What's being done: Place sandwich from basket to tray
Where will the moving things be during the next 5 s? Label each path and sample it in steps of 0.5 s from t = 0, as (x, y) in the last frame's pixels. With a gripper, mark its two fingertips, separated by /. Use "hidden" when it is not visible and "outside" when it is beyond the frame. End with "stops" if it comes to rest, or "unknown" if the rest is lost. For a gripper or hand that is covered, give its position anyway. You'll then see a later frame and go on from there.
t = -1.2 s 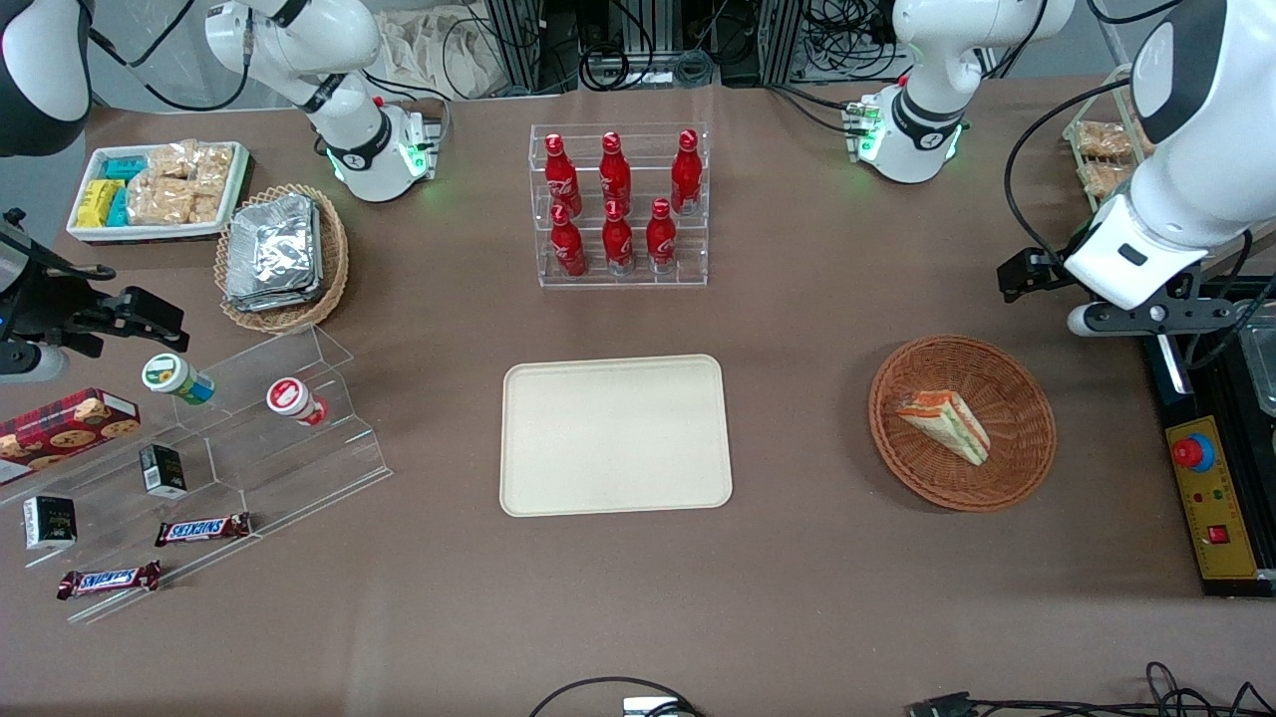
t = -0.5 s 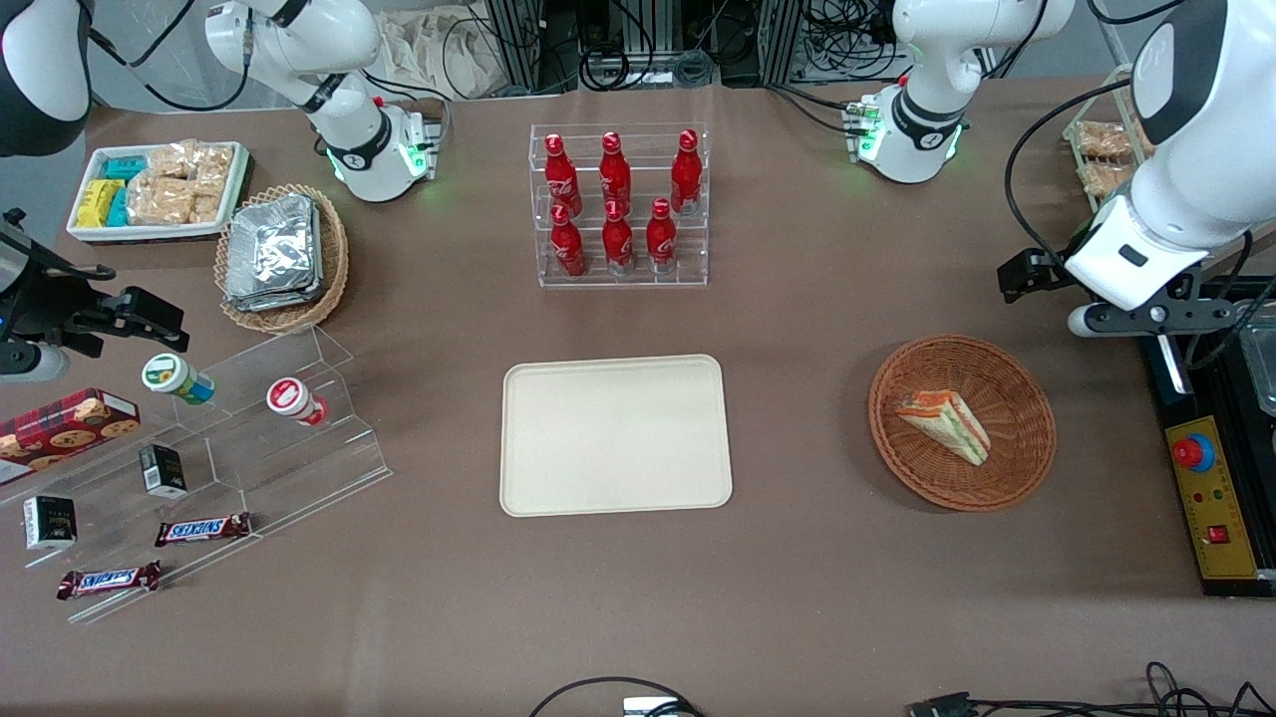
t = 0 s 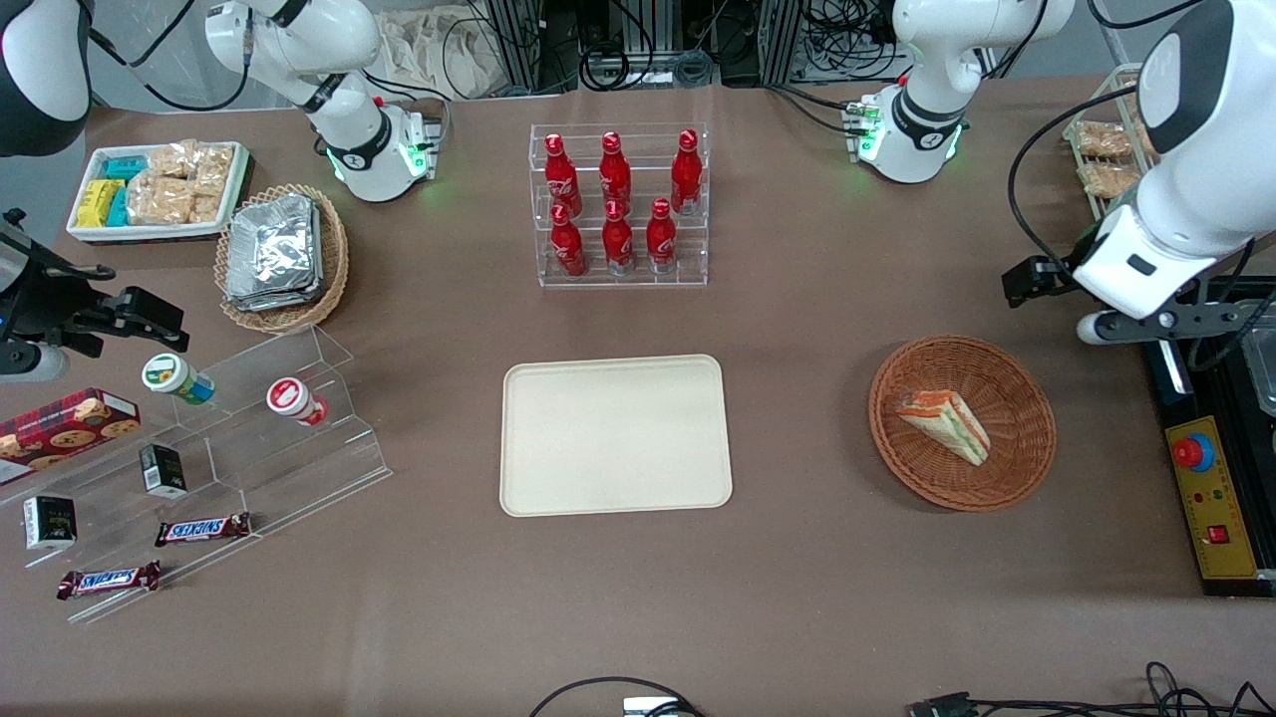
wrapped triangular sandwich: (947, 424) (947, 424) (947, 424) (947, 424) (947, 424) (947, 424) (948, 415) (936, 402) (867, 400) (768, 404) hidden
gripper: (1014, 301)/(1091, 294) (1005, 334)/(1063, 298) (968, 380)/(1011, 335) (954, 416)/(993, 373) (944, 436)/(979, 394) (925, 441)/(953, 405) (934, 422)/(943, 411) (927, 397)/(941, 389) (855, 381)/(868, 379) (741, 393)/(751, 393) (688, 413)/(697, 413)

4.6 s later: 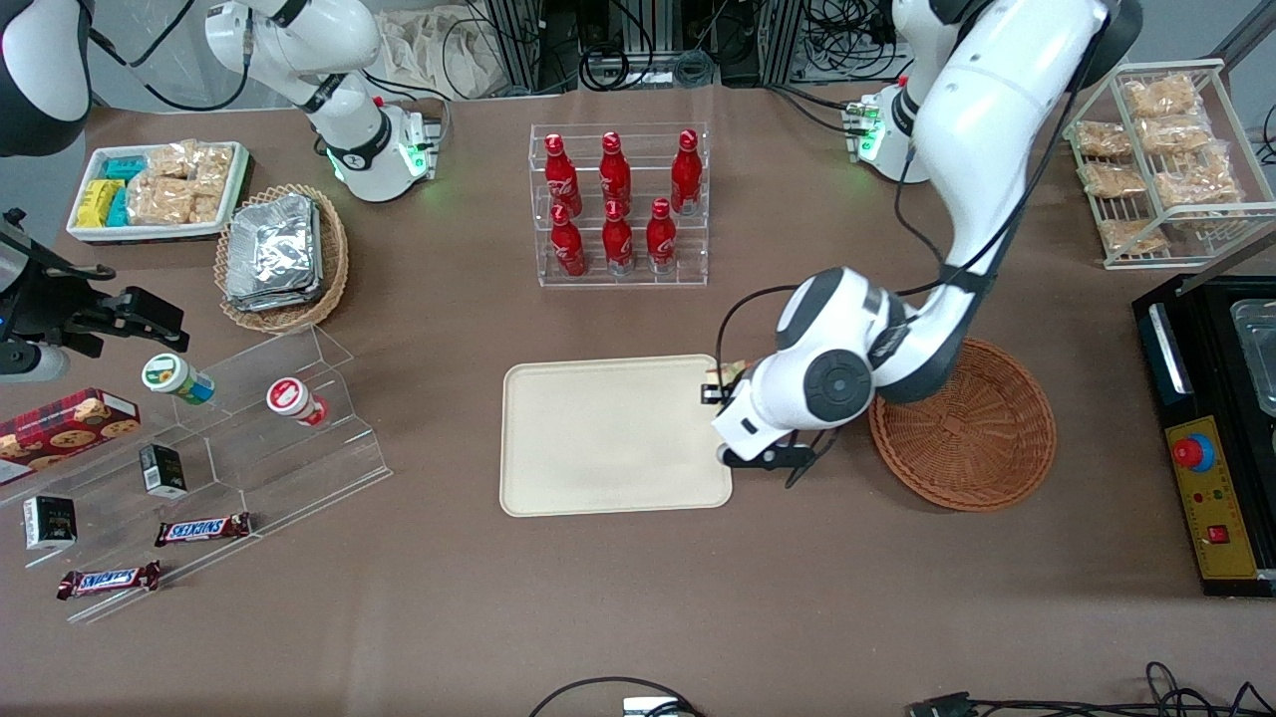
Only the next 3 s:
wrapped triangular sandwich: (746, 404) hidden hidden (696, 436) stops
gripper: (723, 397)/(733, 397) (689, 415)/(698, 415) (680, 431)/(719, 433) (800, 412)/(865, 406) (970, 310)/(1047, 303) (989, 299)/(1067, 300) (978, 287)/(1056, 288)

